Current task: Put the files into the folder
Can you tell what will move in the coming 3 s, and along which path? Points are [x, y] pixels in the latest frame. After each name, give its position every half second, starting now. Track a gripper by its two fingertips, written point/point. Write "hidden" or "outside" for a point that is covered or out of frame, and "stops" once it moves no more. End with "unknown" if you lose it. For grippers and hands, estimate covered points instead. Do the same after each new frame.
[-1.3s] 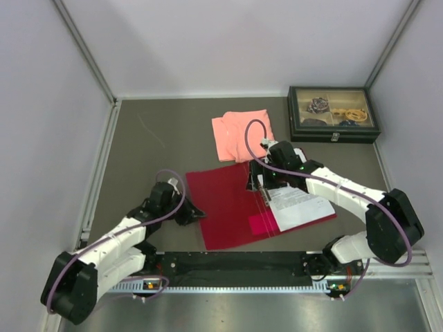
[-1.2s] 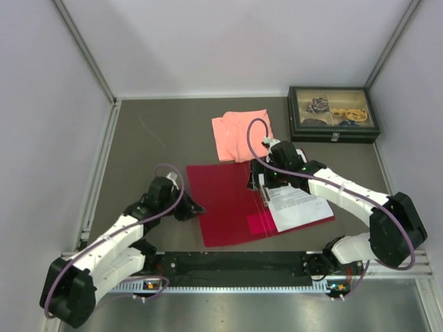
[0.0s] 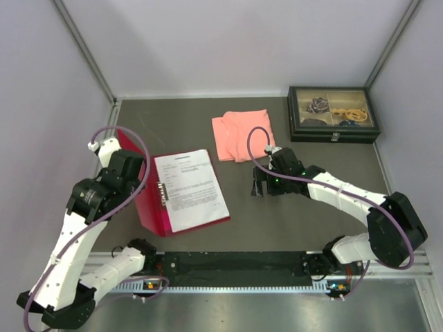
red folder: [173, 188] [179, 187] [190, 186] [190, 190] stops
robot's left gripper: [131, 183]/[131, 183] [141, 177]/[141, 177] [159, 172]/[177, 167] [185, 176]/[206, 169] [193, 180]/[213, 173] [197, 193]/[214, 184] [187, 156]/[207, 150]
robot's right gripper: [253, 194]/[272, 191] [252, 193]/[271, 190] [253, 194]/[272, 191] [252, 196]/[270, 193] [251, 198]/[269, 195] [250, 198]/[268, 196] [259, 181]/[280, 177]

